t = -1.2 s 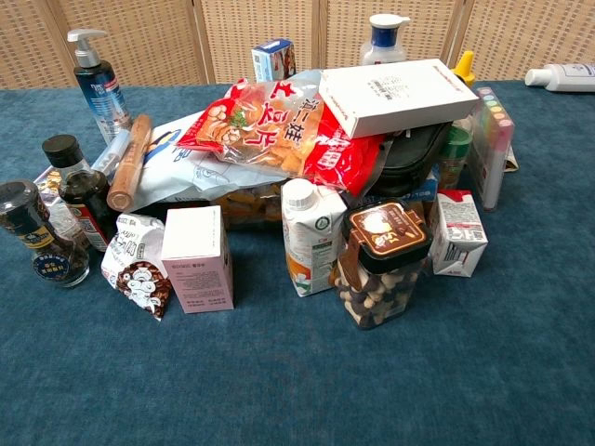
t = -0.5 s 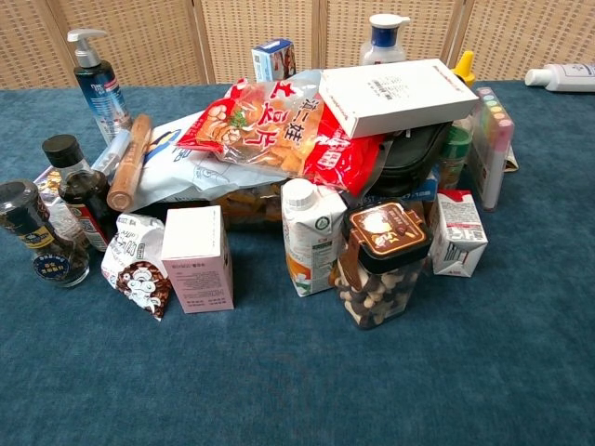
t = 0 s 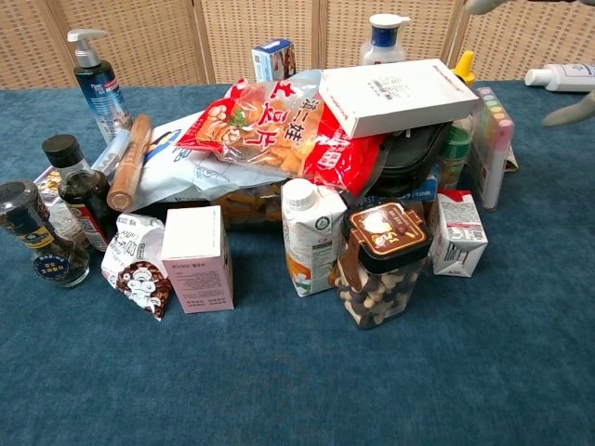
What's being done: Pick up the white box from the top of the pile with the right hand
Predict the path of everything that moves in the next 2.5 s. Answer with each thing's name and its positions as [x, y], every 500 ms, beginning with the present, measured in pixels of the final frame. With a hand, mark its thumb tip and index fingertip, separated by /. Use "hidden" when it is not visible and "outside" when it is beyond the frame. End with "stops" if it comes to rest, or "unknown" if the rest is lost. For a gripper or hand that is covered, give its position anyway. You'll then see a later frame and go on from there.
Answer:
white flat box: [397, 97] [397, 97] [397, 97] [397, 97] [437, 90] hidden
red snack bag: [291, 133] [291, 133] [291, 133] [291, 133] [317, 136] [328, 133]
right robot hand: [544, 123]/[469, 9] [470, 130]/[381, 31] [415, 142]/[324, 54] [390, 156]/[306, 67] [402, 136]/[345, 75] [439, 58]/[397, 29]

